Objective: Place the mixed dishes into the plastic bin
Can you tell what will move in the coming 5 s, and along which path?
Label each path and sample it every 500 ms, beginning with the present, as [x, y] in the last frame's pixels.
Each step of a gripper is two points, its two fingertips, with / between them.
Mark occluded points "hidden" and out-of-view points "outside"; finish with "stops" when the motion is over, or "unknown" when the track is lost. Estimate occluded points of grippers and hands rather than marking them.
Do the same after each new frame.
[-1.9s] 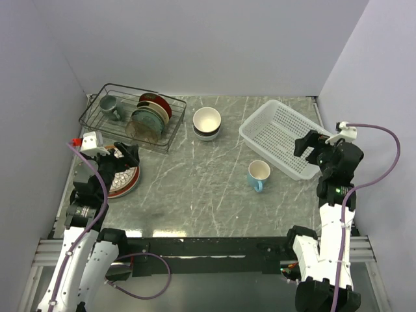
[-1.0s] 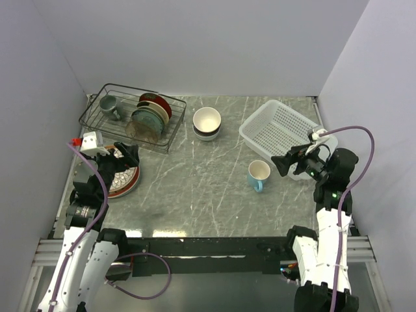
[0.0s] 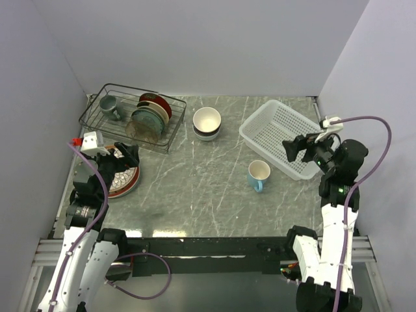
robot's left gripper: [114, 149]/[137, 145] [137, 137]/[151, 137] [203, 146]/[214, 144] [246, 144]/[260, 142] [251, 141]/[264, 141] [253, 140]/[265, 141] [252, 138]/[265, 139] [252, 137]/[264, 138] [253, 137]/[265, 138] [253, 139]/[265, 141] [221, 151]/[239, 151]
robot's right gripper: [284, 141]/[306, 134] [273, 133]/[289, 126] [244, 112]/[249, 113] [242, 105]/[248, 107] [243, 106]/[251, 107] [246, 103]/[254, 105] [245, 103]/[253, 104] [245, 103]/[253, 104] [246, 103]/[254, 104] [245, 110]/[252, 108] [261, 116]/[272, 108]

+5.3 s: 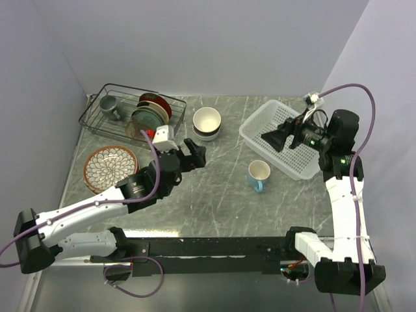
robot's left gripper: [182, 151]/[204, 147] [152, 163]/[175, 158] [146, 173]/[167, 164] [133, 178]/[153, 167] [131, 169]/[143, 166] [133, 167]/[136, 166] [133, 160]/[134, 160] [135, 164]/[136, 163] stops
robot's right gripper: [262, 134]/[277, 126] [261, 158]/[276, 149] [261, 160]/[277, 150] [261, 161]/[277, 151] stops

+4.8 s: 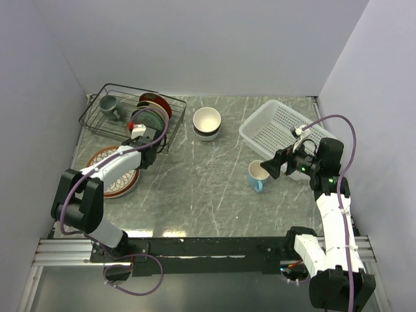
floral plate with brown rim: [113, 170] [114, 170] [115, 169] [115, 169] [116, 168] [116, 169] [116, 169] [117, 164] [117, 159] [131, 159] [177, 165]
robot's left gripper: [134, 165]/[136, 165] [136, 162]/[138, 162] [135, 160]/[136, 160] [135, 159]/[136, 159] [138, 160]/[139, 160] [138, 161]/[139, 161] [137, 163]/[138, 163] [137, 156]/[138, 156] [129, 140]/[130, 140] [140, 142]/[141, 142] [196, 165]/[197, 165]
robot's right gripper: [261, 163]/[277, 153] [261, 163]/[276, 153] [261, 163]/[276, 153] [261, 163]/[276, 153] [261, 163]/[276, 153] [261, 164]/[276, 154] [261, 164]/[276, 154] [260, 165]/[275, 155] [246, 175]/[257, 160] [245, 169]/[255, 153] [243, 150]/[255, 140]

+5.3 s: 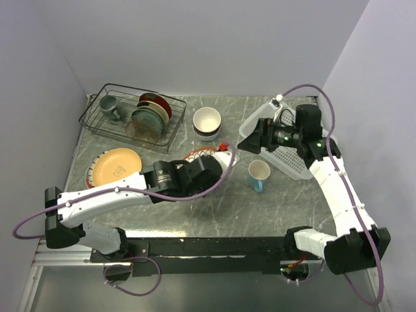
floral plate with brown rim: [203, 168] [209, 166] [205, 164] [230, 148] [257, 126] [271, 118] [274, 123] [275, 130] [276, 136] stops
robot's left gripper: [208, 177]/[209, 178] [223, 181]/[224, 182] [225, 179]/[228, 184] [200, 141]/[221, 159] [146, 148]/[169, 153] [133, 150]/[158, 153] [131, 150]/[156, 152] [131, 151]/[155, 152] [130, 151]/[155, 152] [129, 151]/[154, 152] [137, 155]/[160, 154]
robot's right gripper: [237, 146]/[249, 143] [219, 160]/[231, 162] [226, 163]/[226, 163] [248, 145]/[248, 145] [280, 124]/[280, 124] [291, 119]/[292, 119] [294, 121]/[294, 122] [295, 131]/[295, 131] [290, 136]/[293, 137] [286, 131]/[302, 136] [295, 121]/[316, 121]

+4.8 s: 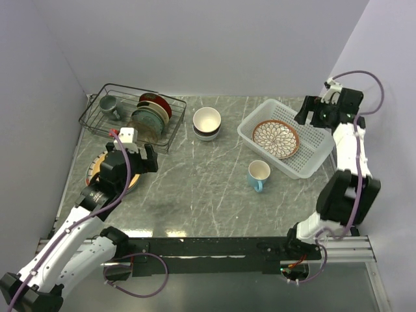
yellow-orange plate: [116, 171] [116, 171] [116, 171] [116, 171] [116, 172] [123, 172] [140, 164] [170, 161] [208, 163] [224, 164] [232, 163]
robot's left gripper: [132, 152]/[156, 153] [140, 160]/[161, 157] [136, 168]/[158, 160] [134, 168]/[150, 164] [139, 169]/[142, 169] [137, 167]/[138, 167] [147, 161]/[148, 161] [192, 172]/[193, 172] [224, 185]/[225, 186] [233, 189]/[233, 190] [239, 189]/[239, 189]
robot's right gripper: [295, 119]/[315, 121] [287, 133]/[306, 132] [279, 144]/[297, 140] [277, 145]/[295, 140] [277, 145]/[295, 140] [277, 145]/[295, 140] [277, 145]/[295, 140] [276, 146]/[293, 140] [267, 150]/[279, 142] [250, 161]/[259, 149] [250, 155]/[261, 146]

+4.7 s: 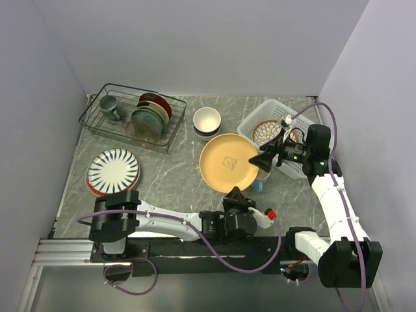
yellow-orange plate: [229, 163] [234, 163] [236, 163] [248, 155] [259, 147] [270, 139] [281, 128] [284, 131] [281, 135] [278, 138] [278, 138]
robot's left gripper: [237, 188]/[237, 189] [242, 187]/[242, 188] [244, 187]/[244, 190] [236, 177]/[246, 199] [175, 148]/[198, 164] [139, 144]/[164, 149] [132, 146]/[156, 149] stops
robot's right gripper: [249, 159]/[259, 148] [251, 154]/[259, 147] [251, 154]/[252, 153] [259, 152]/[259, 152] [275, 145]/[276, 145] [288, 137]/[289, 137] [301, 126]/[302, 127] [300, 134]/[301, 134] [295, 137]/[299, 139] [292, 134]/[308, 141] [287, 130]/[306, 130]

